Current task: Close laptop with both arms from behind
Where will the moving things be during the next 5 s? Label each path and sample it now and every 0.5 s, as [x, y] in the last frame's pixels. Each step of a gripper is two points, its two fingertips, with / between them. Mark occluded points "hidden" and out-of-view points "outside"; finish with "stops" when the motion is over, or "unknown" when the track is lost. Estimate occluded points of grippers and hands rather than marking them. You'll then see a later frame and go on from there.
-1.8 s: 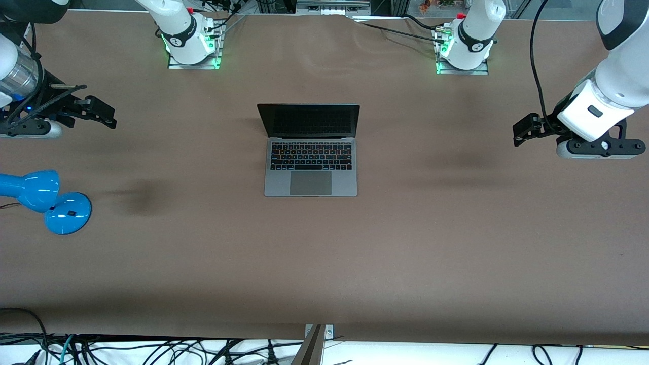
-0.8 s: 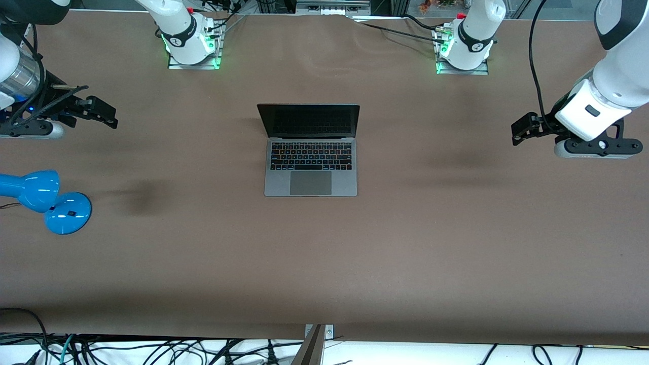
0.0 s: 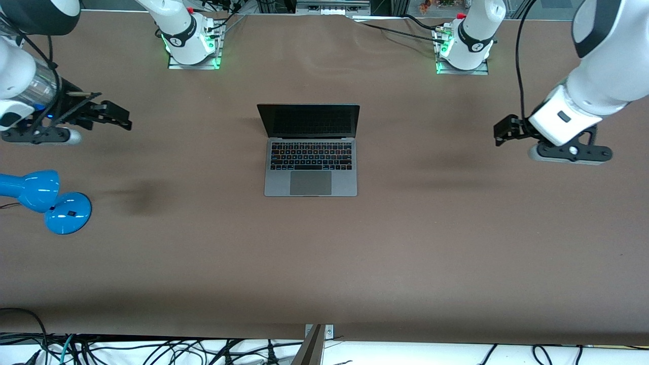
robot's left gripper: [501, 142]/[542, 145] [475, 134]/[514, 137] [437, 123]/[475, 124] [393, 99]/[422, 98] [381, 82]/[389, 81] [372, 86]/[372, 86] [357, 84]/[358, 84] [353, 90]/[354, 90] [349, 94]/[350, 94] [347, 99]/[347, 99] [346, 108]/[346, 108]
robot's right gripper: [92, 126]/[128, 127] [139, 126]/[174, 121] [182, 119]/[216, 120] [214, 113]/[241, 114] [249, 106]/[259, 107] [264, 104]/[274, 104] [270, 99]/[277, 99] [272, 96]/[275, 96] [271, 95]/[273, 95] [269, 97]/[272, 97] [263, 106]/[265, 106]

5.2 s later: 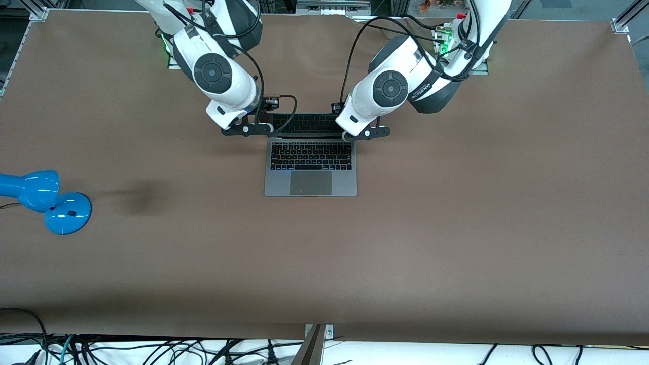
robot's left gripper: [346, 111]/[346, 111] [345, 113]/[345, 113] [346, 121]/[347, 121] [348, 128]/[349, 128] [349, 134]/[349, 134] [348, 142]/[348, 142] [350, 147]/[350, 147] [349, 153]/[349, 153] [349, 157]/[350, 157] [350, 161]/[351, 161] [350, 164]/[351, 164]
robot's right gripper: [261, 110]/[264, 110] [260, 118]/[263, 118] [258, 127]/[261, 127] [255, 139]/[258, 138] [259, 144]/[262, 144] [258, 154]/[261, 153] [259, 160]/[262, 160] [260, 162]/[263, 162] [264, 168]/[267, 168] [266, 172]/[268, 172] [264, 179]/[266, 179]

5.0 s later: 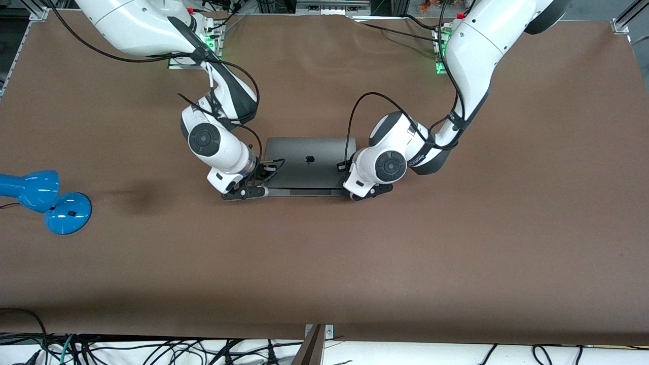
robot's left gripper: [350, 164]/[351, 164] [350, 166]/[351, 166] [350, 168]/[350, 168] [350, 169]/[350, 169] [350, 169]/[350, 169] [349, 170]/[351, 169] [348, 178]/[363, 174] [354, 170]/[383, 164] [398, 156]/[432, 152] [454, 141]/[493, 139] [503, 131]/[545, 129]
robot's right gripper: [264, 179]/[266, 179] [266, 184]/[269, 184] [267, 188]/[269, 188] [267, 190]/[269, 189] [268, 192]/[270, 191] [265, 194]/[270, 194] [236, 186]/[263, 183] [189, 165]/[224, 165] [132, 127]/[174, 132] [82, 110]/[122, 113] [52, 114]/[94, 114]

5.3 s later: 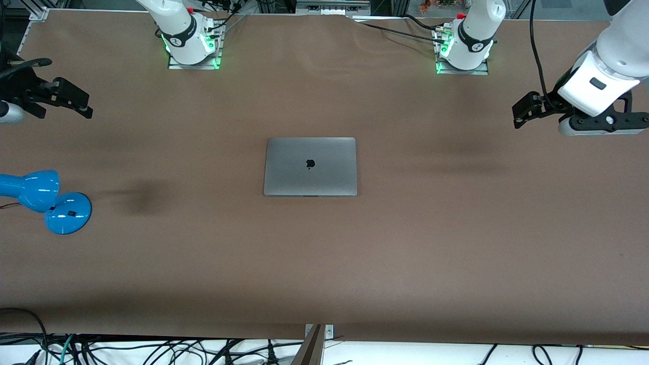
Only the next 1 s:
robot's left gripper: [519, 124]/[562, 122] [528, 116]/[574, 115] [540, 113]/[586, 113]

